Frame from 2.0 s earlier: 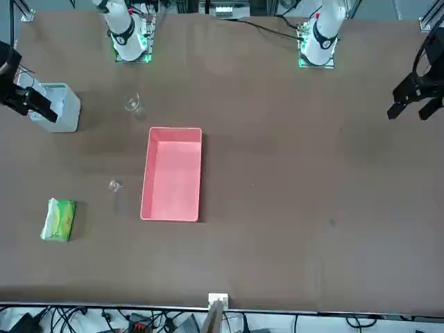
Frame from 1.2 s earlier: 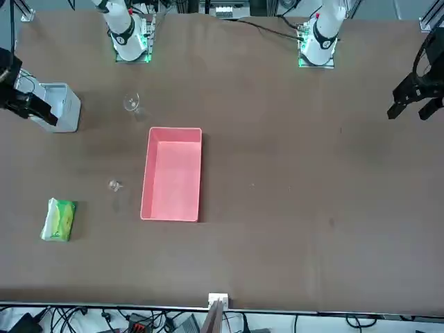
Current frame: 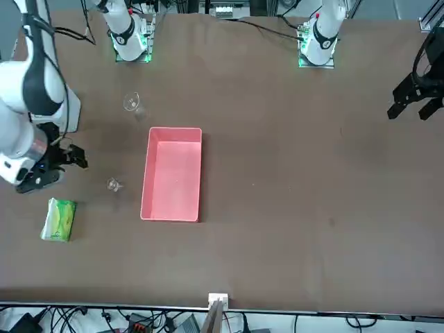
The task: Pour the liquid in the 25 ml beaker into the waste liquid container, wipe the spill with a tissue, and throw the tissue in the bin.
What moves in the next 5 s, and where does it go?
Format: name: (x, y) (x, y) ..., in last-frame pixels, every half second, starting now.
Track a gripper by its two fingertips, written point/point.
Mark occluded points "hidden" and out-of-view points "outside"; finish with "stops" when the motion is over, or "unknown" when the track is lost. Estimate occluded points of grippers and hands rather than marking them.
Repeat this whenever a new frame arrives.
left gripper: (86, 166)/(60, 179) (92, 164)/(71, 181) (94, 162)/(78, 182) (93, 155)/(81, 179) (95, 149)/(86, 174) (95, 151)/(89, 175) (96, 159)/(91, 183) (100, 165)/(96, 190) (103, 169)/(100, 192) (109, 173)/(108, 197) (114, 175)/(112, 199)

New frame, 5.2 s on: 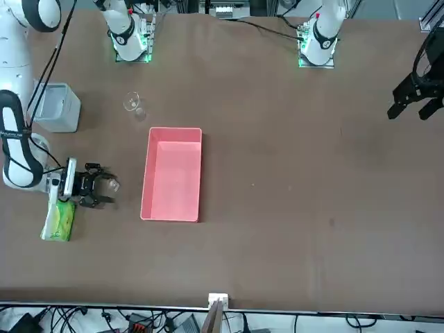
left gripper: (115, 176)/(114, 200) (116, 177)/(114, 200) (116, 177)/(115, 200) (117, 178)/(116, 201) (118, 179)/(117, 201) (119, 179)/(117, 201) (120, 180)/(118, 201) (122, 181)/(120, 201) (123, 183)/(121, 199) (122, 185)/(121, 199) (121, 188)/(119, 203)

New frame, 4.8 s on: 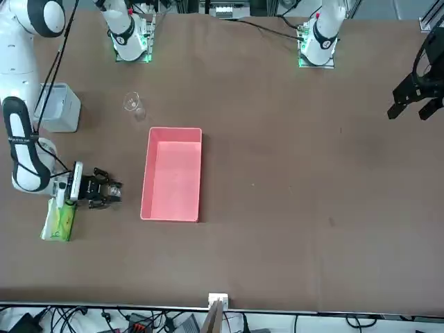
small glass beaker: (116, 191) (111, 197) (106, 200) (105, 202) (113, 199) (126, 194) (139, 189) hidden hidden hidden hidden
left gripper: (122, 185)/(121, 200) (119, 190)/(117, 205) (114, 194)/(112, 209) (113, 194)/(111, 211) (121, 191)/(119, 208) (133, 186)/(131, 203) (146, 180)/(144, 198) (145, 177)/(144, 193) (144, 173)/(144, 187) (144, 170)/(145, 182) (144, 169)/(144, 178)

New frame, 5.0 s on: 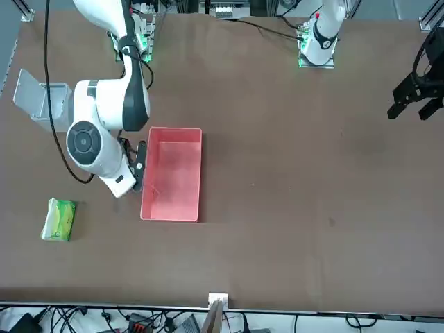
left gripper: (144, 169)/(144, 178) (142, 167)/(142, 176) (142, 167)/(143, 175) (148, 169)/(149, 175) (154, 170)/(155, 175) (160, 171)/(161, 174) (167, 171)/(168, 173) (171, 172)/(171, 170) (173, 174)/(173, 168) (174, 174)/(174, 167) (176, 173)/(176, 166)

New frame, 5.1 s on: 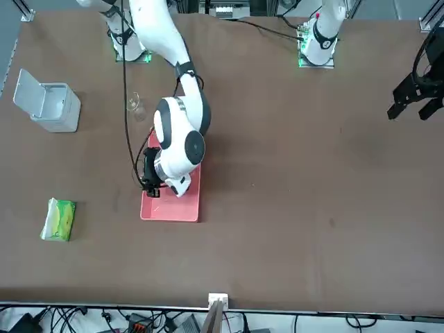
small glass beaker: hidden hidden hidden hidden (89, 177) (81, 176) (88, 179) (95, 182) (103, 186) (109, 188) (111, 189)
left gripper: (176, 173)/(176, 165) (164, 174)/(164, 172) (151, 175)/(151, 178) (130, 174)/(131, 184) (93, 168)/(93, 186) (89, 167)/(88, 187) (95, 170)/(94, 189) (101, 174)/(100, 192) (109, 178)/(108, 195) (114, 180)/(114, 197) (117, 182)/(117, 197)

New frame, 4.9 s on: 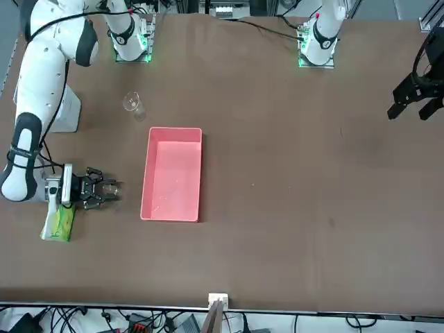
left gripper: (117, 182)/(116, 197) (117, 182)/(117, 198) (117, 183)/(116, 200) (114, 181)/(112, 201) (108, 179)/(106, 200) (102, 176)/(100, 198) (88, 170)/(85, 194) (65, 160)/(62, 187) (60, 159)/(58, 185) (61, 160)/(59, 187) (62, 162)/(59, 189)

